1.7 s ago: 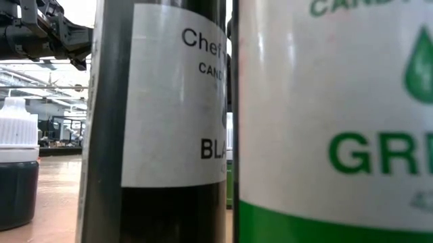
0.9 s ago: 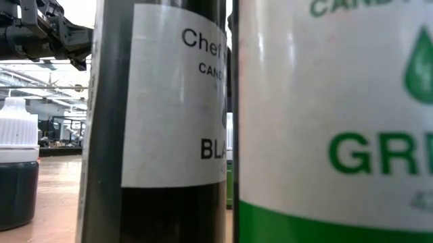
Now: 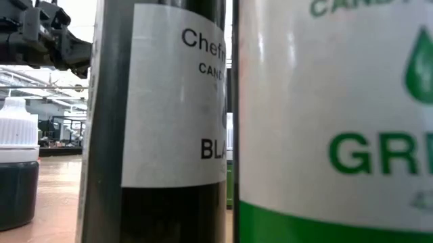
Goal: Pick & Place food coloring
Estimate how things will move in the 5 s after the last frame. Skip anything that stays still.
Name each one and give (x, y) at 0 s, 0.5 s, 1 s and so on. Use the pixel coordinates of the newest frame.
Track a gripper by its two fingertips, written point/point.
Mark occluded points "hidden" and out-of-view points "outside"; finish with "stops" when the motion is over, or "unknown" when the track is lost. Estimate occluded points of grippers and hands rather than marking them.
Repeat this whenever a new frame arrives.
black candy color bottle: (156, 108) (156, 108) (156, 108) (156, 108) (156, 108) (156, 108) (156, 108) (157, 107) (182, 102) (195, 91) (203, 79)
robot's left gripper: (114, 57)/(112, 55) (122, 45)/(119, 41) (151, 4)/outside outside outside outside (227, 1)/outside (229, 25)/outside (217, 27)/outside outside outside
robot's right gripper: (300, 43)/(300, 44) (315, 49)/(315, 49) (314, 33)/(314, 33) (315, 30)/(315, 30) (317, 29)/(317, 29) (317, 30)/(317, 30) stops

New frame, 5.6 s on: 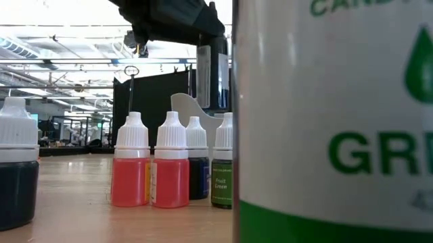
black candy color bottle: (212, 63) (207, 77) (201, 91) (196, 107) (201, 113) (206, 118) (210, 116) (205, 80) (189, 81) (176, 100) (170, 111)
white caddy with metal handle: (215, 137) (213, 137) (211, 138) (210, 138) (209, 138) (209, 138) (208, 137) (207, 137) (207, 137) (205, 137) (201, 137)
robot's left gripper: (218, 42)/(225, 35) (211, 58)/(217, 55) (205, 71)/(211, 69) (200, 84)/(207, 82) (199, 90)/(204, 89) (207, 108)/(213, 108) (217, 96)/(223, 95) (222, 72)/(226, 72) (191, 64)/(194, 63) (183, 85)/(186, 84) (179, 92)/(182, 92)

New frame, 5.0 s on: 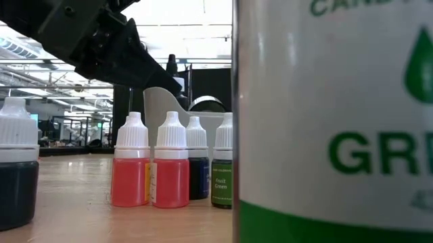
black candy color bottle: (170, 111) (174, 120) (174, 120) (174, 120) (175, 121) (176, 123) stops
robot's left gripper: (179, 92)/(182, 92) (187, 94)/(194, 93) (186, 26)/(188, 6) (146, 21)/(144, 18) (168, 110)/(167, 110) (166, 131)/(166, 131) (162, 138)/(162, 138) (156, 27)/(156, 27) outside (96, 31)/(96, 31) (102, 34)/(102, 34)

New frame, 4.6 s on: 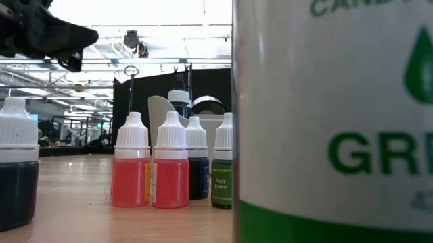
robot's left gripper: (97, 35)/(97, 35) (98, 15)/(98, 15) outside (103, 35)/(103, 35) (106, 41)/(104, 39) (106, 33)/(104, 30) (112, 33)/(110, 31) (112, 34)/(110, 32) (112, 40)/(111, 38) (112, 39)/(111, 38) (112, 43)/(111, 42)
robot's right gripper: (317, 37)/(317, 37) (317, 42)/(317, 42) (318, 50)/(318, 50) (319, 51)/(319, 51) outside outside outside outside outside outside outside

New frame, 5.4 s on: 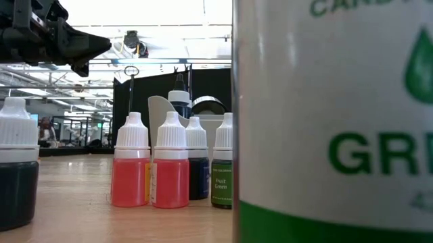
robot's right gripper: outside/(399, 7) outside/(400, 41) outside/(421, 56) outside/(418, 49) outside/(397, 63) outside/(413, 60) outside/(413, 28) outside/(406, 41) outside/(391, 67) outside/(430, 55) outside

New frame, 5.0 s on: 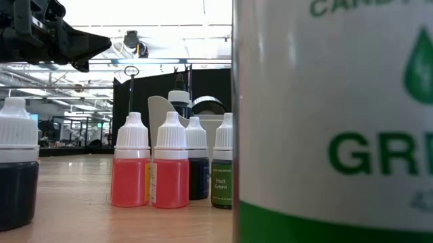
purple candy color bottle: hidden hidden (227, 10) (219, 52) (216, 75) (212, 98) (213, 115) (210, 125) (210, 128) stops
robot's right gripper: outside outside outside (212, 31)/(213, 37) (202, 65)/(205, 69) (200, 89)/(203, 91) (200, 97)/(204, 99) (199, 110)/(203, 111) (200, 112)/(204, 113) (194, 116)/(199, 118) (194, 108)/(202, 110)

